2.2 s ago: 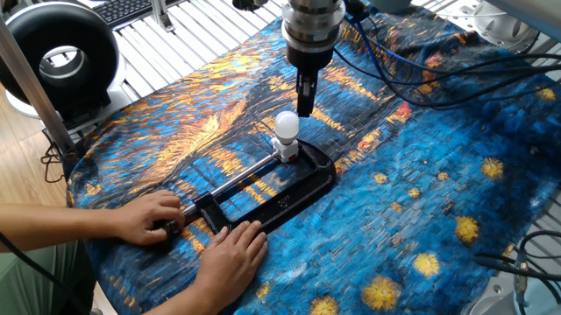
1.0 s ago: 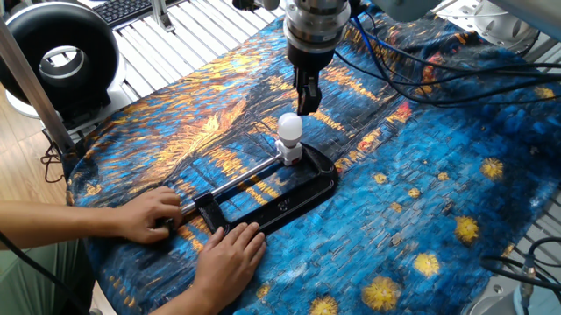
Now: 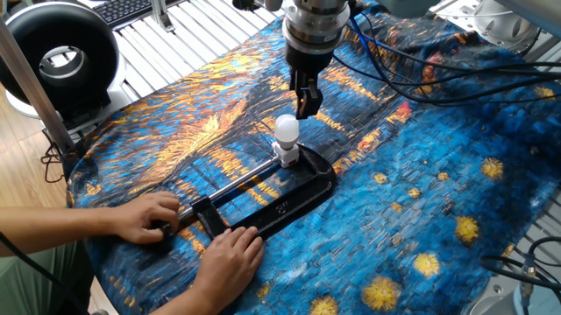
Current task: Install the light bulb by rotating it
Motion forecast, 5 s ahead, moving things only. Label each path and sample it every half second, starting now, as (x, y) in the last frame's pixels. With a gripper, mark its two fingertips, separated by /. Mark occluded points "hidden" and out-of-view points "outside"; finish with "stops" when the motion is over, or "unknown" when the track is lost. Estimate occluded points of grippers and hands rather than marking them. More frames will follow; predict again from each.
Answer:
white light bulb: (287, 130) (288, 137) (288, 137) (288, 137) (288, 137) (288, 137) (294, 139) stops
white bulb socket: (286, 154) (287, 160) (287, 160) (287, 160) (287, 160) (288, 160) (294, 161) stops
gripper: (301, 117)/(295, 90) (298, 113)/(292, 84) (293, 112)/(287, 85) (289, 119)/(282, 93) (293, 125)/(285, 101) (298, 127)/(290, 104) (295, 133)/(287, 110) (296, 137)/(288, 113) (301, 139)/(291, 116) (306, 142)/(294, 119) (305, 145)/(292, 122)

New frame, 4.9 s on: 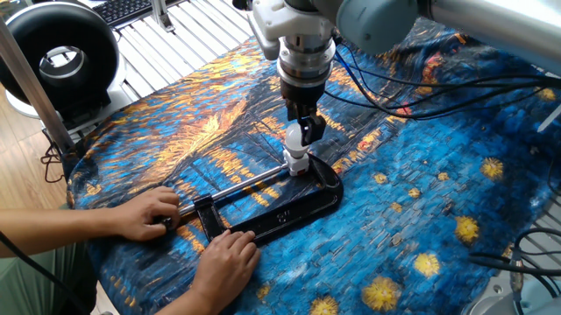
gripper: (306, 144)/(293, 121) (303, 147)/(290, 124) (303, 148)/(291, 126) (302, 147)/(292, 128) (300, 145)/(293, 130) (296, 143)/(292, 131) (293, 141)/(292, 131) (293, 135)/(293, 128) (295, 133)/(296, 128) (287, 144)/(299, 124) (295, 152)/(311, 126)

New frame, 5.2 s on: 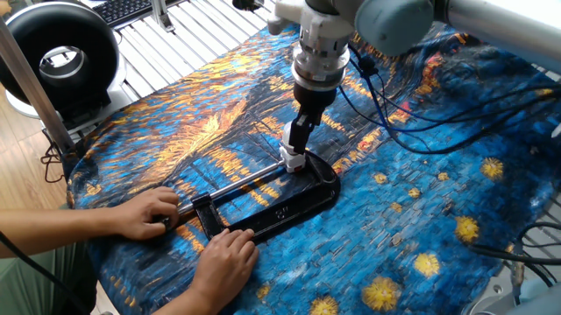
gripper: (298, 151)/(313, 126) (299, 146)/(306, 119) (298, 145)/(295, 117) (304, 148)/(295, 121) (305, 150)/(294, 124) (303, 148)/(292, 125) (302, 147)/(292, 127) (300, 145)/(292, 129) (299, 142)/(293, 127) (294, 141)/(292, 127) (297, 134)/(301, 115)

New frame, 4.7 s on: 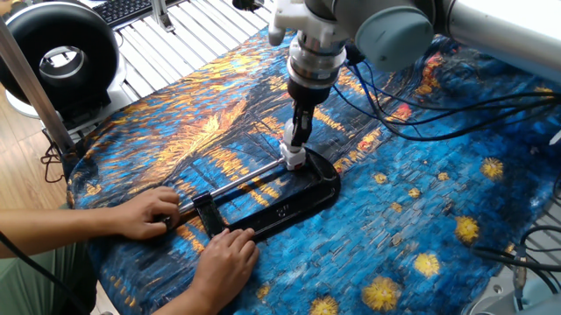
gripper: (297, 133)/(298, 123) (296, 138)/(303, 114) (295, 143)/(304, 119) (297, 144)/(302, 119) (297, 141)/(294, 115) (303, 142)/(295, 117) stops

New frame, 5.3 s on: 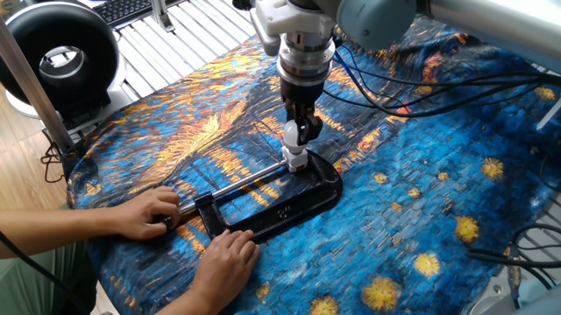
gripper: (302, 143)/(292, 124) (301, 143)/(292, 125) (301, 142)/(293, 126) (299, 142)/(294, 127) (296, 141)/(295, 126) (296, 139)/(296, 126) (292, 135)/(295, 123) (291, 135)/(295, 123) (291, 138)/(303, 114) (293, 140)/(304, 116) (296, 140)/(300, 115)

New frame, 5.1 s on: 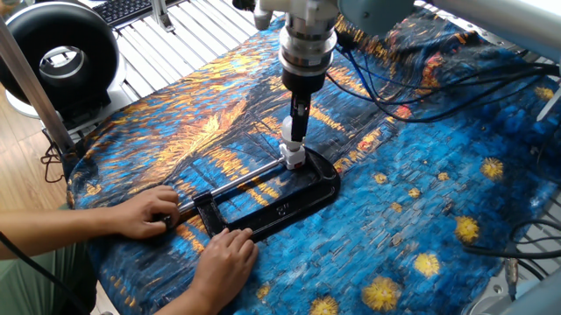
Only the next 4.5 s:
gripper: (296, 140)/(298, 114) (300, 138)/(293, 112) (303, 137)/(292, 113) (302, 141)/(289, 117) (301, 144)/(288, 121) (300, 146)/(289, 124) (301, 146)/(292, 127) (299, 145)/(292, 128) (296, 145)/(292, 130) (295, 145)/(296, 132)

